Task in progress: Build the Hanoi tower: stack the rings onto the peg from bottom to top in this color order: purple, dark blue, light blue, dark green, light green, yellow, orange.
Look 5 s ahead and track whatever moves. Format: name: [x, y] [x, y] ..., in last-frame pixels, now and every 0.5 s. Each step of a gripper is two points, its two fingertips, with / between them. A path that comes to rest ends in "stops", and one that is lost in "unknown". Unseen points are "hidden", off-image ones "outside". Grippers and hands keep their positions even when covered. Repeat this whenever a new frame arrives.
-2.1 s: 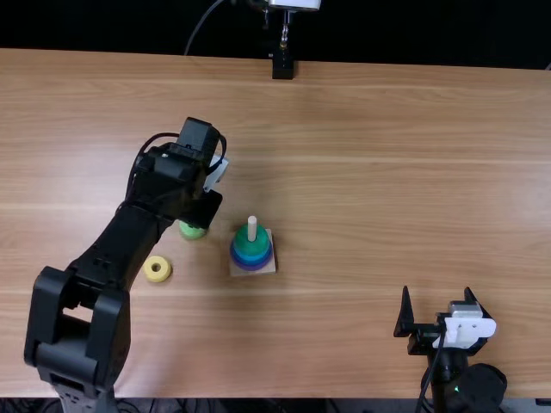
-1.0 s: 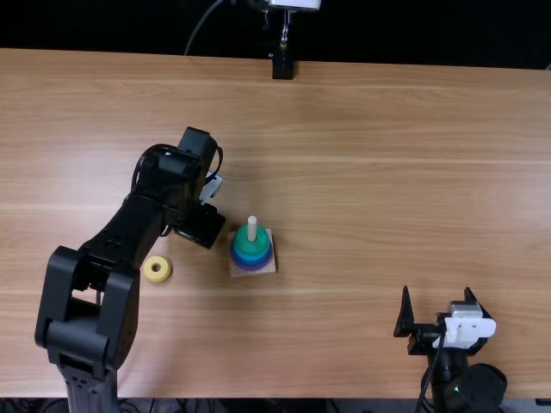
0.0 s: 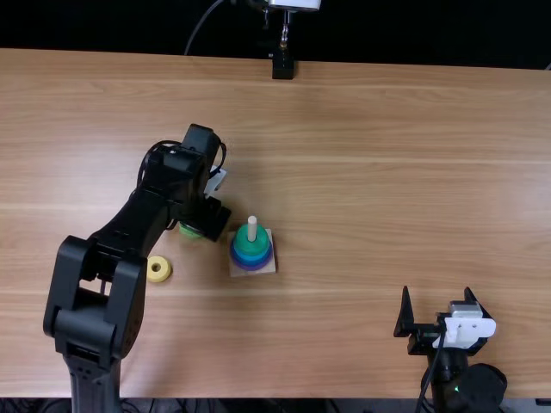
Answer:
light green ring: [193, 225] [191, 224] [189, 224] [182, 235] [174, 217] [199, 215] [223, 214] [238, 215] [246, 216] [248, 218] [250, 220]
robot's left gripper: [168, 210]/[211, 230] [169, 210]/[210, 229] [177, 214]/[202, 225] [171, 224]/[197, 236] [163, 205]/[192, 218] [183, 195]/[215, 206] [213, 202]/[244, 216] [226, 203]/[257, 218] [236, 200]/[267, 215] [237, 201]/[267, 215] [243, 205]/[273, 220]

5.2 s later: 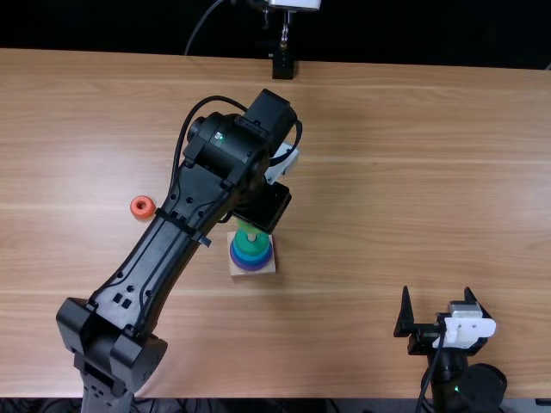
light green ring: [251, 220] [250, 226] [251, 238] stops
robot's left gripper: [243, 205]/[273, 220] [240, 212]/[270, 227] [235, 209]/[278, 231] [231, 159]/[281, 177] [144, 154]/[204, 165] [109, 219]/[167, 220] [112, 252]/[167, 257] [120, 262]/[171, 270] [125, 270]/[175, 278] [133, 259]/[174, 266] [139, 262]/[170, 268]

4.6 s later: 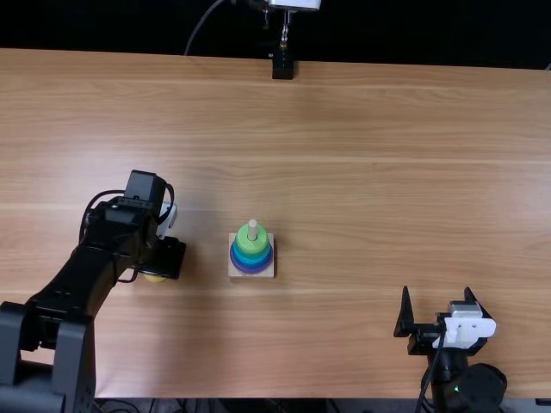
yellow ring: [157, 268] [154, 268] [151, 271] [151, 270] [160, 250] hidden hidden hidden [248, 224] [250, 229] [252, 234]
robot's left gripper: [135, 260]/[173, 267] [139, 262]/[170, 268] [141, 264]/[167, 269] [137, 276]/[164, 281] [147, 240]/[176, 248] [175, 219]/[205, 230] [220, 213]/[248, 226] [237, 210]/[265, 224] [238, 212]/[266, 226] [241, 216]/[279, 234] [235, 201]/[284, 220]

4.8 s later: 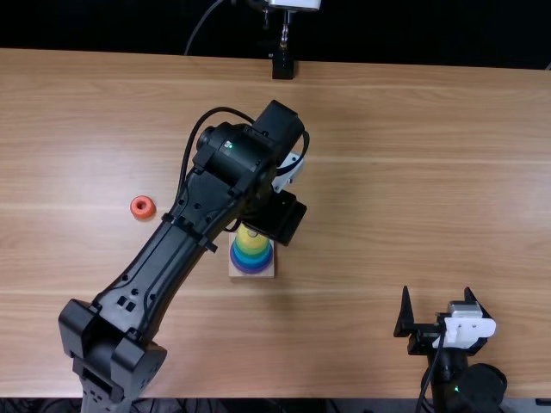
orange ring: [143, 207] [143, 207] [143, 207] [143, 207] [143, 207] [143, 207] [143, 207] [146, 209] [145, 219] [167, 213] [219, 214]
robot's left gripper: [243, 211]/[288, 232] [196, 184]/[249, 196] [129, 188]/[185, 193] [126, 180]/[178, 189] [116, 193]/[166, 199] [116, 206]/[165, 211] [125, 206]/[165, 209] [133, 206]/[156, 208] [132, 220]/[156, 223] [157, 210]/[182, 214] [213, 210]/[238, 219]

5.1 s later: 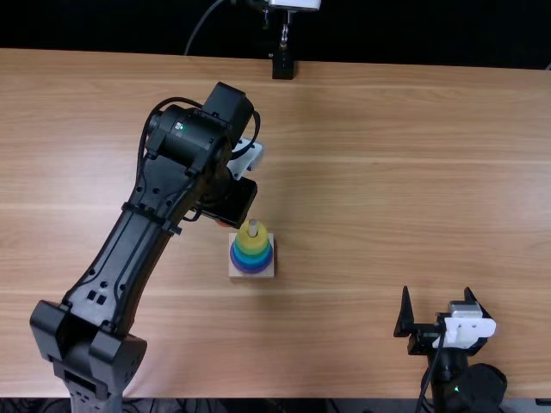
orange ring: [226, 214] hidden hidden hidden hidden [249, 219] [248, 223] [249, 225] [253, 228] [254, 232] [255, 232]
robot's left gripper: [216, 208]/[242, 217] [236, 212]/[261, 223] [238, 214]/[264, 224] [239, 212]/[265, 223] [239, 212]/[265, 223] [240, 214]/[266, 224] [239, 218]/[264, 227] [240, 219]/[266, 229] [245, 223]/[270, 233] [237, 220]/[279, 237] [232, 151]/[282, 168]

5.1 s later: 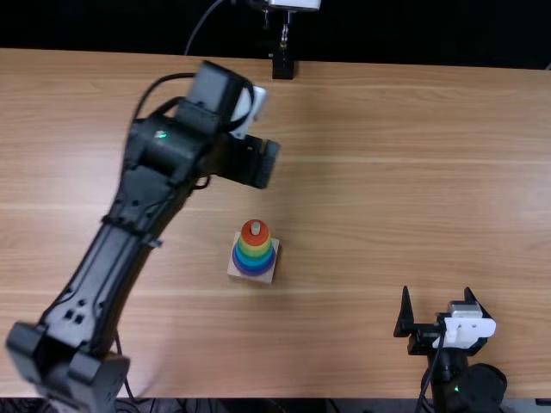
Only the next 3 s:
robot's left gripper: [216, 145]/[268, 160] [86, 144]/[151, 146] [73, 233]/[138, 235] [84, 278]/[143, 279] [88, 283]/[145, 285] [85, 290]/[142, 290] [85, 290]/[142, 290]

